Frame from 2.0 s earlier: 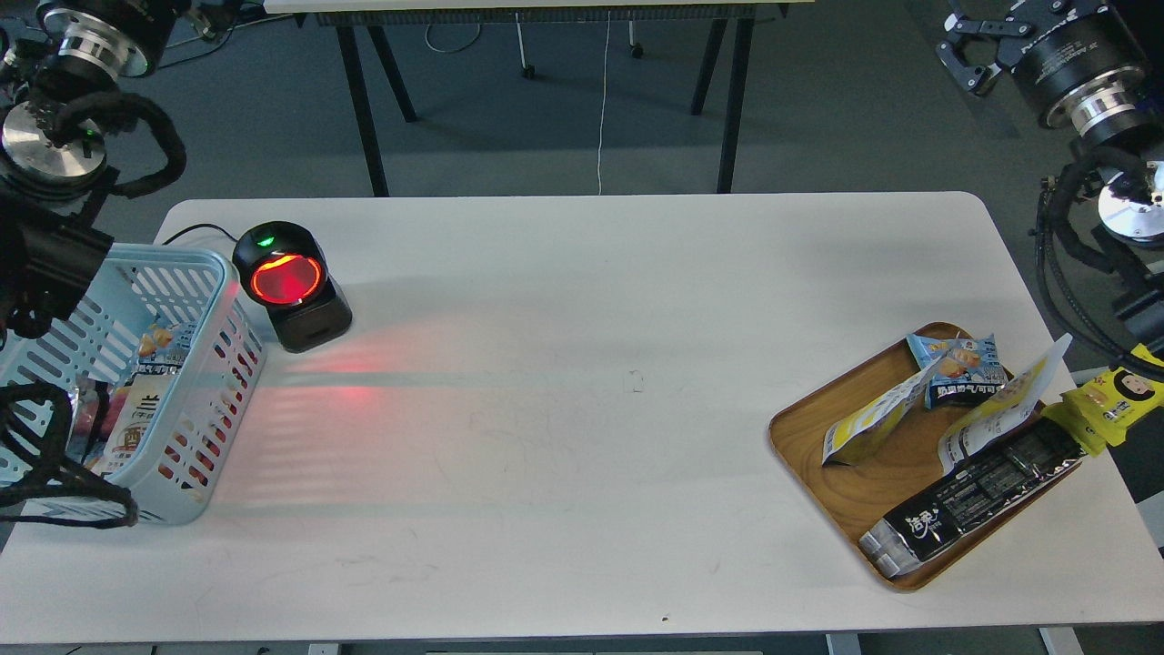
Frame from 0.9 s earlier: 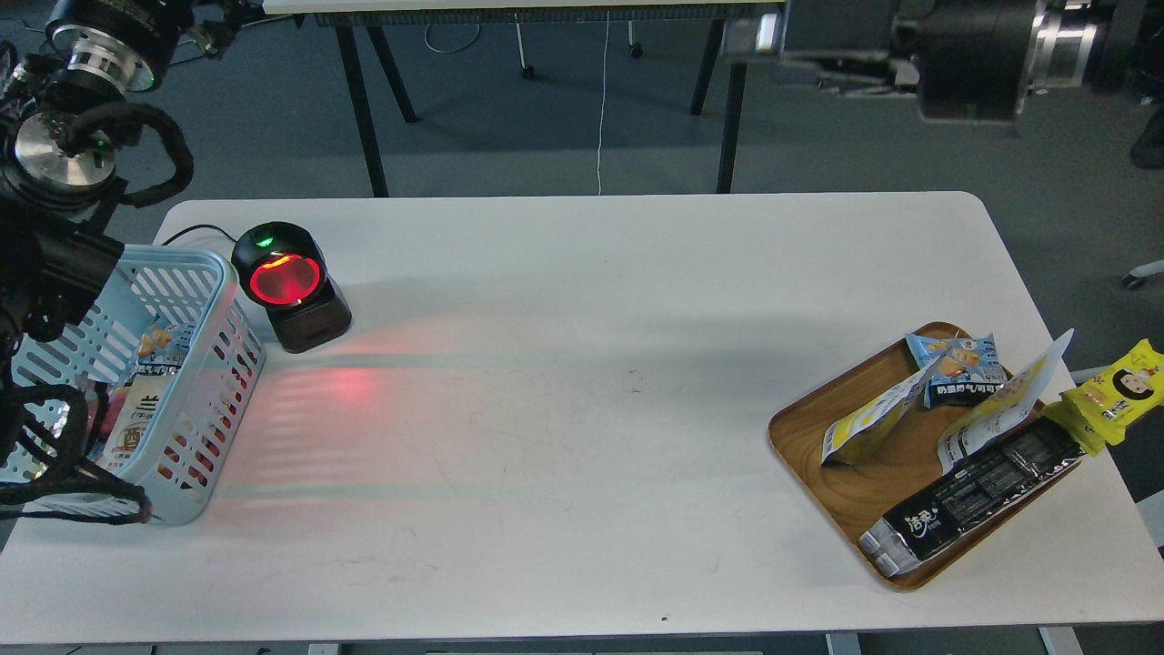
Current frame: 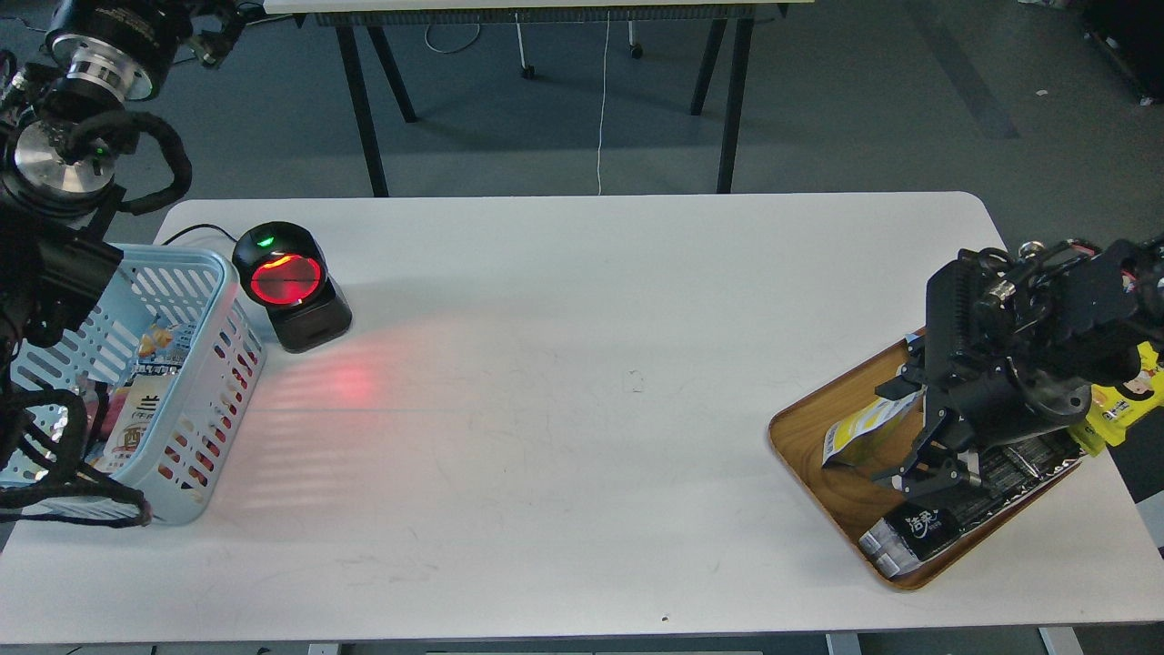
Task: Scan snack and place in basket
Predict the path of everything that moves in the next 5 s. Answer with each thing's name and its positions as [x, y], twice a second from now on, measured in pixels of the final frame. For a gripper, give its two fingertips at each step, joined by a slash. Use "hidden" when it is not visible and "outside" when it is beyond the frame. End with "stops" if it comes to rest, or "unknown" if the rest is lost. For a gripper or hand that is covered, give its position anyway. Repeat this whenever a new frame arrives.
yellow and white snack pouch: [878, 415] [898, 413] [891, 402] [891, 398] [891, 395] [893, 393] [895, 391] [891, 384] [849, 319] [644, 331] [610, 351]
robot's left gripper: outside outside outside outside outside outside outside outside outside outside outside/[235, 3]
robot's right gripper: [878, 473]/[884, 393] [907, 428]/[919, 367] [880, 417]/[895, 347] [843, 391]/[865, 322] [853, 402]/[864, 328] [881, 432]/[889, 356] [897, 397]/[909, 329] [892, 360]/[892, 358] [852, 288]/[853, 287] [643, 300]/[643, 299] [555, 343]/[555, 340]

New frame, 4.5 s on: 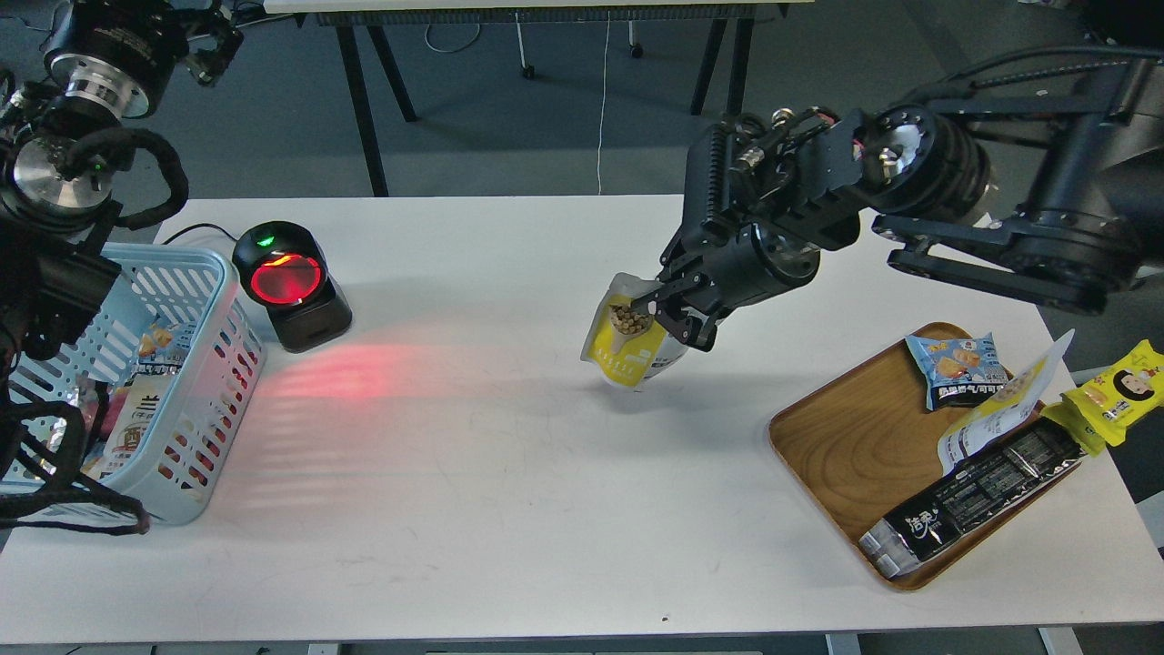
yellow and white snack pouch: [637, 331] [609, 352] [582, 372] [562, 388] [562, 388] [562, 388] [562, 388] [565, 386] [567, 403] [566, 390] [453, 342]
robot's left gripper: outside outside/[235, 3] outside/[234, 6] outside/[261, 20] outside [535, 87]/[474, 80] [625, 322]/[585, 251] [589, 411]/[568, 346] [569, 384]/[565, 373] [562, 367]/[562, 367] [423, 317]/[423, 317]
robot's right gripper: [638, 302]/[639, 300] [553, 344]/[553, 341] [509, 363]/[511, 304] [573, 202]/[607, 125] [781, 65]/[818, 86] outside/[959, 53] [1028, 7]/[973, 87] [1016, 21]/[957, 98] [1000, 11]/[940, 89] outside/[955, 78] outside/[963, 65]

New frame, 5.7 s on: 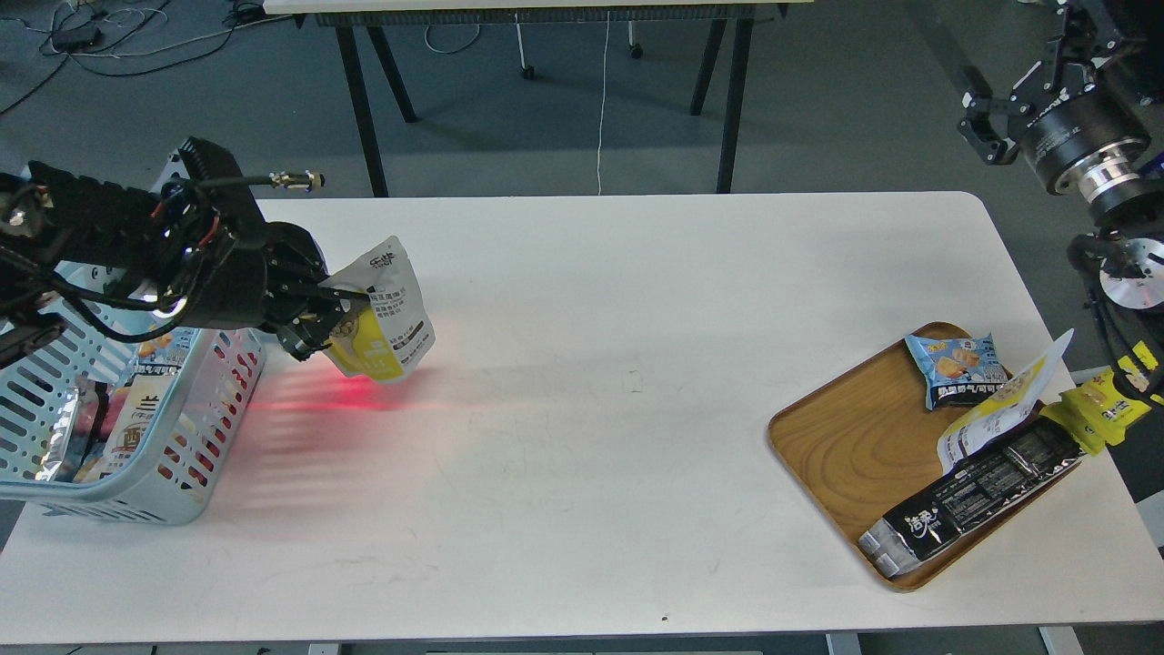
yellow and white snack pouch: [376, 313] [366, 311] [374, 319] [386, 325] [393, 333] [371, 287] [234, 236] [44, 243] [112, 308] [147, 318] [149, 315]
robot's left gripper: [350, 293]/[350, 293] [332, 271]/[332, 271] [339, 291]/[339, 291] [384, 311]/[384, 311] [364, 290]/[364, 290] [369, 297]/[369, 297] [200, 126]/[200, 126] outside [65, 283]/[58, 277] [151, 229]/[79, 177] outside
robot's right gripper: outside/[966, 61] outside/[969, 54] outside/[976, 44] outside/[983, 37] outside/[985, 34] outside/[978, 33] outside/[975, 36] outside/[965, 38] outside/[968, 32] outside/[975, 29] outside

